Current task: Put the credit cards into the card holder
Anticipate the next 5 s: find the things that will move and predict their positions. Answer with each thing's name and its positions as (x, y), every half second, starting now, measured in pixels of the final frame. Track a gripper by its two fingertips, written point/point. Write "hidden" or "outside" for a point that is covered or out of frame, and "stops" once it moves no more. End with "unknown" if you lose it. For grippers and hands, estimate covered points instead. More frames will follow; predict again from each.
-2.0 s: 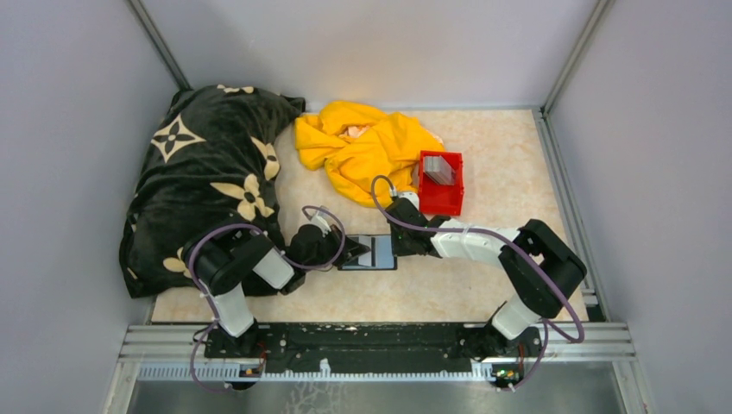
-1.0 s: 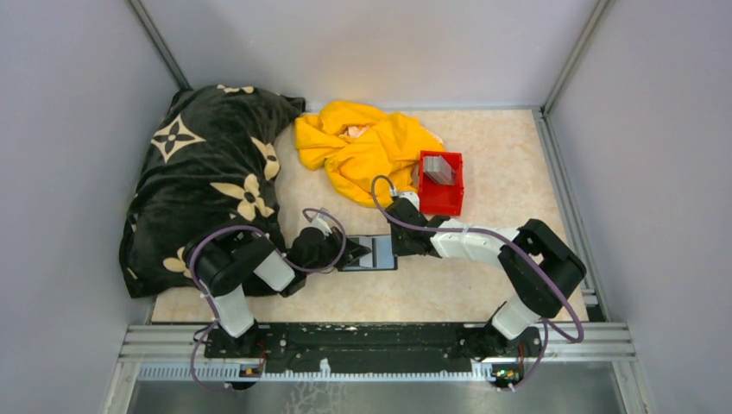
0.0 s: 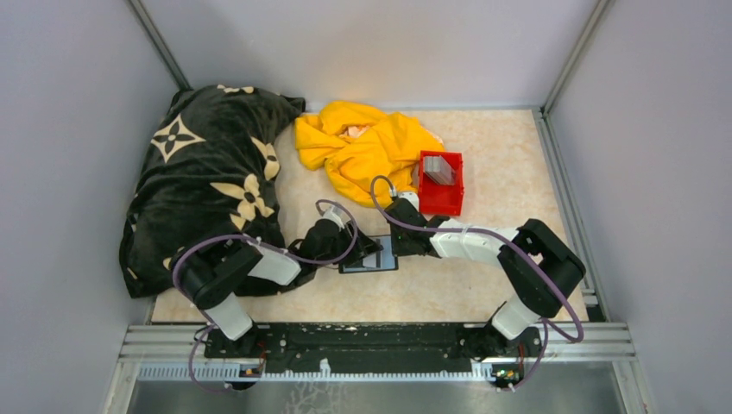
robot's left gripper: (375, 253)/(382, 248) (371, 254)/(387, 248) (367, 255)/(385, 248) (363, 255)/(382, 248) (360, 256)/(380, 249) (355, 258)/(375, 250) (350, 258)/(370, 251) (355, 257)/(374, 251) (361, 258)/(379, 253) (358, 256)/(377, 251) (356, 254)/(375, 250)

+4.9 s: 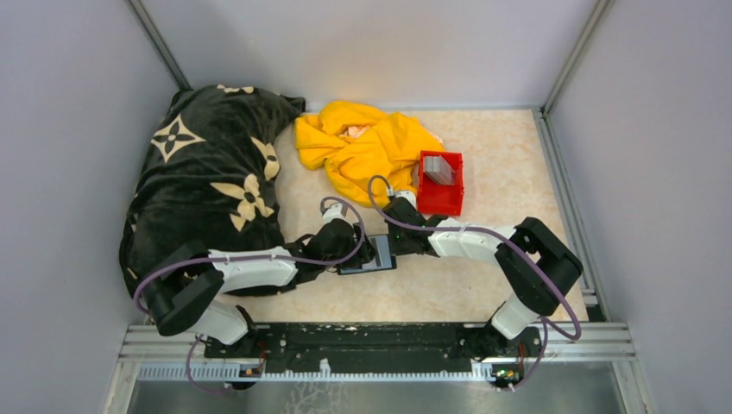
robot's left gripper: (356, 254)/(375, 250) (360, 250)/(379, 247) (365, 249)/(383, 247) (371, 255)/(388, 253) (373, 258)/(391, 256) (360, 252)/(381, 249) (340, 260)/(361, 256) (332, 256)/(360, 252) stops
robot's right gripper: (394, 248)/(394, 248) (394, 248)/(394, 248) (394, 248)/(394, 248) (394, 248)/(394, 248) (394, 248)/(394, 248) (395, 248)/(396, 248) (392, 214)/(395, 213) (427, 159)/(442, 161) (437, 161)/(450, 163) (437, 164)/(450, 167) (436, 162)/(444, 164)

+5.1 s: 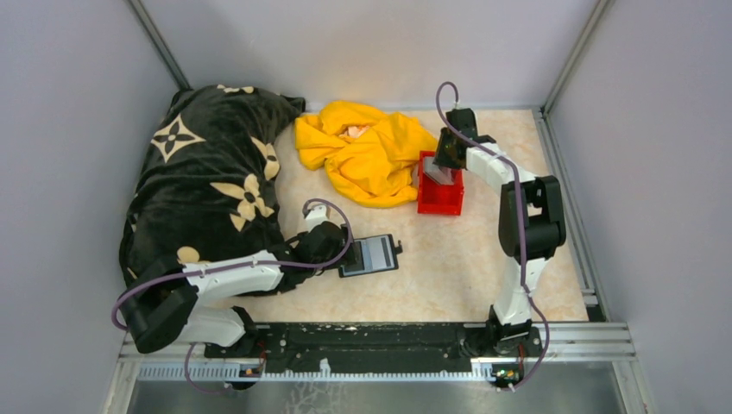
grey card with black stripe: (441, 170) (441, 171) (439, 172) (439, 172) (439, 172) (438, 171) (437, 169) (436, 173) (433, 181) (402, 237) (384, 254)
robot's left gripper: (329, 255)/(357, 250) (331, 255)/(358, 250) (332, 255)/(359, 250) (333, 255)/(360, 250) (333, 255)/(360, 250) (333, 255)/(360, 250) (334, 255)/(361, 250) (342, 241)/(369, 237) (351, 223)/(377, 225) (367, 221)/(387, 236) (374, 233)/(386, 248)
robot's right gripper: (436, 162)/(442, 164) (435, 162)/(439, 163) (432, 163)/(436, 164) (431, 164)/(435, 165) (431, 164)/(434, 164) (431, 161)/(432, 161) (438, 157)/(439, 157) (450, 153)/(450, 153) (443, 166)/(443, 166) (406, 228)/(406, 228) (394, 240)/(394, 240)

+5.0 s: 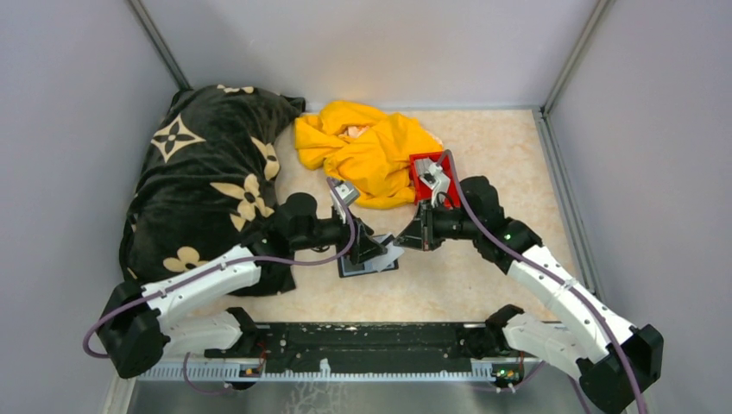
grey card with black stripe: (384, 254) (381, 256) (379, 253) (376, 240) (377, 234) (379, 229) (383, 230) (387, 232) (393, 238) (398, 243) (397, 243)
robot's left gripper: (374, 232)/(386, 248) (378, 251)/(378, 251) (376, 246)/(376, 246) (371, 229)/(371, 229) (371, 224)/(371, 224) (372, 225)/(372, 225) (355, 225)/(363, 220) (336, 244)/(343, 239) (336, 251)/(338, 250) (336, 256)/(337, 256) (336, 259)/(337, 258)
robot's right gripper: (394, 240)/(394, 240) (388, 244)/(388, 244) (388, 239)/(394, 237) (390, 234)/(398, 233) (383, 229)/(390, 228) (379, 230)/(380, 230) (381, 232)/(381, 232) (388, 235)/(388, 235) (399, 239)/(399, 239) stops

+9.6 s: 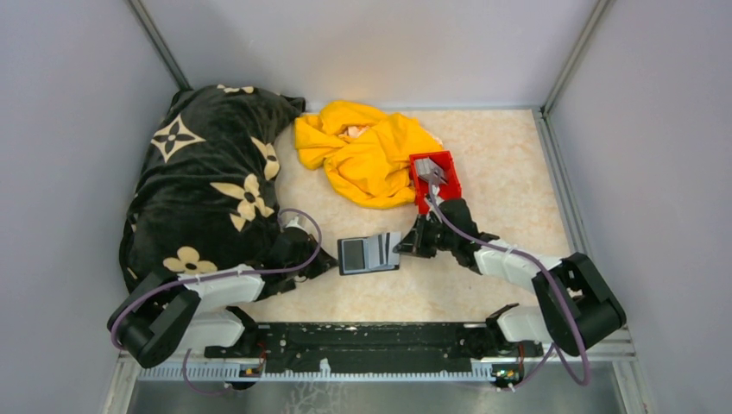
grey card with black stripe: (392, 248) (377, 247) (375, 248) (375, 249) (377, 246) (377, 249) stops
robot's right gripper: (395, 248)/(395, 248) (378, 247)/(378, 247) (374, 250)/(374, 250) (378, 248)/(378, 248) (379, 246)/(379, 246) (378, 249)/(378, 249) stops

